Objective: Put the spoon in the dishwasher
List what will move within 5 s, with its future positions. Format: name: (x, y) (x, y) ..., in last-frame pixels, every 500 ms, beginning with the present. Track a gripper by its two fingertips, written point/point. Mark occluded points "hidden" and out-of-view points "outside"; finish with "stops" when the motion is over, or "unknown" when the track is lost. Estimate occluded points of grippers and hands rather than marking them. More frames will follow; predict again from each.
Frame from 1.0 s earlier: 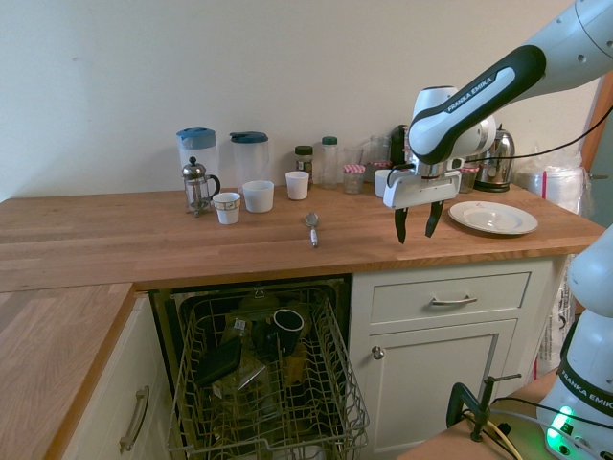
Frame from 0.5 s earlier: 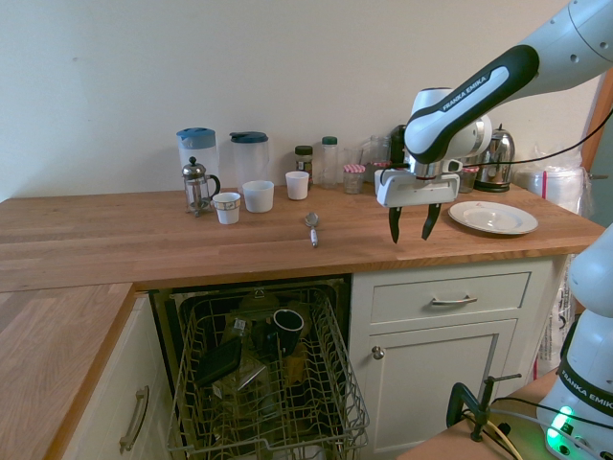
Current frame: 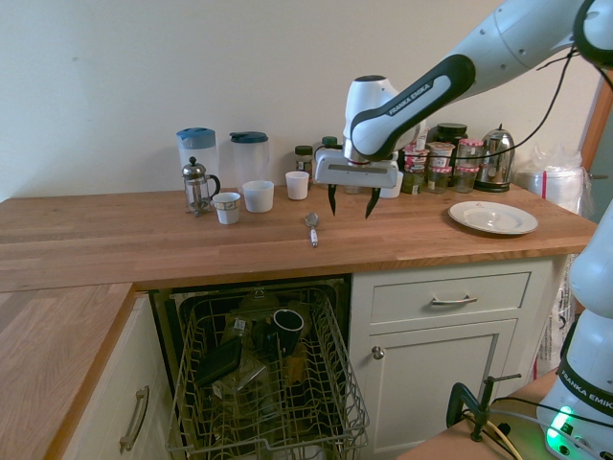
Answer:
metal spoon with white handle: (313, 228) (313, 228) (313, 228) (313, 228) (313, 228) (316, 228) (322, 222) (319, 239) (314, 264) (308, 290) (310, 329)
robot gripper with black fingers: (334, 216)/(366, 218) (307, 218)/(337, 220) (300, 227)/(329, 229) (301, 229)/(329, 230) (305, 230)/(323, 232) (314, 229)/(319, 230) (321, 221)/(324, 221) (318, 236)/(321, 236) (312, 261)/(315, 261) (305, 285)/(309, 285) (308, 324)/(312, 323)

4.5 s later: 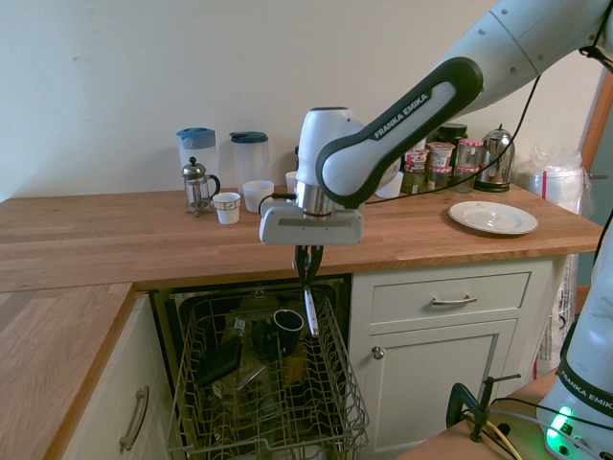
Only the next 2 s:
metal spoon with white handle: (307, 291) (311, 332) (314, 372) (313, 393) (309, 400)
robot gripper with black fingers: (305, 287)/(308, 287) (308, 326)/(312, 326) (312, 366)/(316, 366) (311, 384)/(315, 383) (307, 386)/(310, 386)

